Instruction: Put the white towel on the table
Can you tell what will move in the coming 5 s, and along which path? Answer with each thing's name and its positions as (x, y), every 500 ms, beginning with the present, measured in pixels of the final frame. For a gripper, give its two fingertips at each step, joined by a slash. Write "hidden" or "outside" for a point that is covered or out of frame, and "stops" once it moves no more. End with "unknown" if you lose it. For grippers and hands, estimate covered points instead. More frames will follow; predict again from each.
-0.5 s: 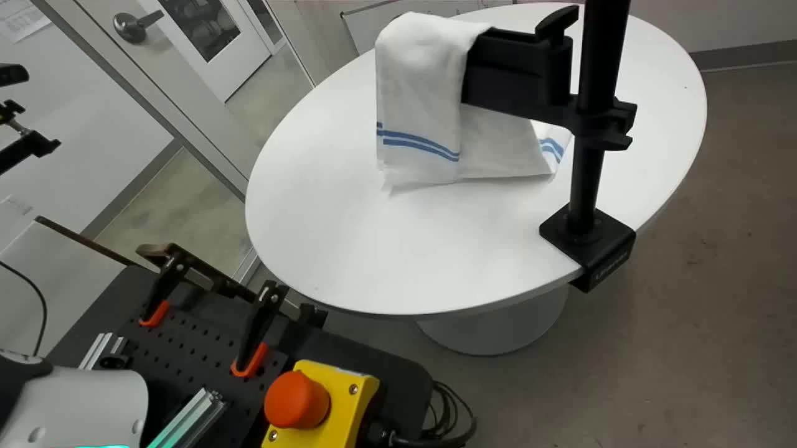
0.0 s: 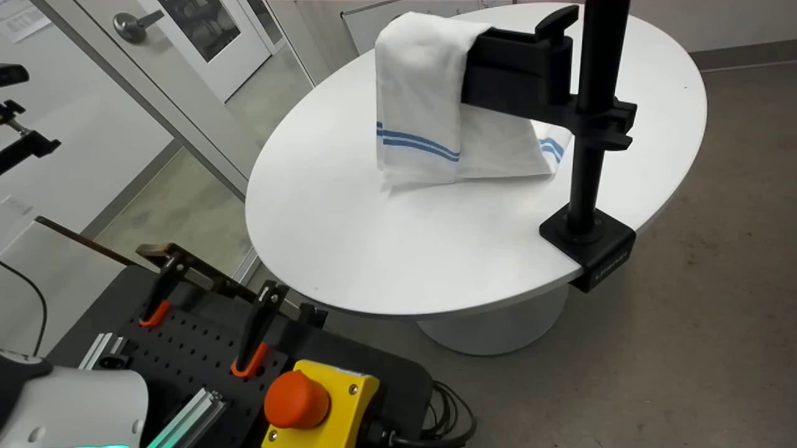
white towel with blue stripes: (453, 107) (453, 107) (453, 107) (453, 107) (453, 107) (456, 108) (457, 108) (451, 100) (425, 58) (357, 52) (276, 50)
black robot gripper: outside outside outside (363, 9)/(413, 1) (381, 16)/(431, 5) (396, 21)/(423, 14) (407, 22)/(415, 19) (399, 4)/(405, 1) outside outside outside

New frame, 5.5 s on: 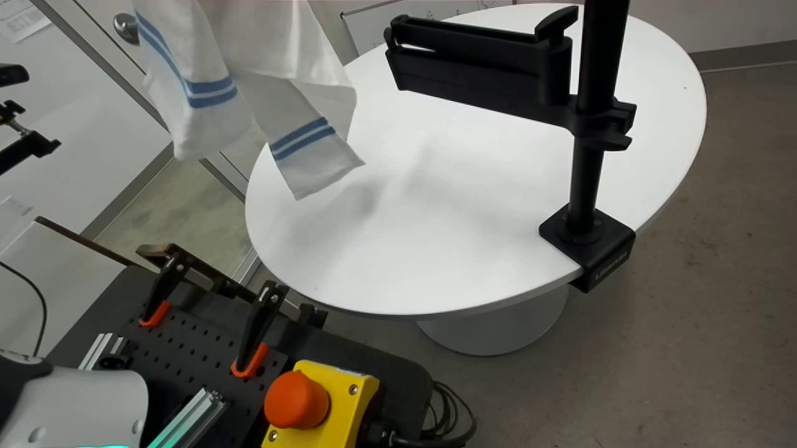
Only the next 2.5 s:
white towel with blue stripes: (247, 77) (301, 130) (271, 177) (299, 184) (320, 194) (345, 202)
black robot gripper: outside outside (142, 25)/(154, 21) (209, 55)/(221, 49) (261, 61)/(269, 56) (271, 80)/(290, 72)

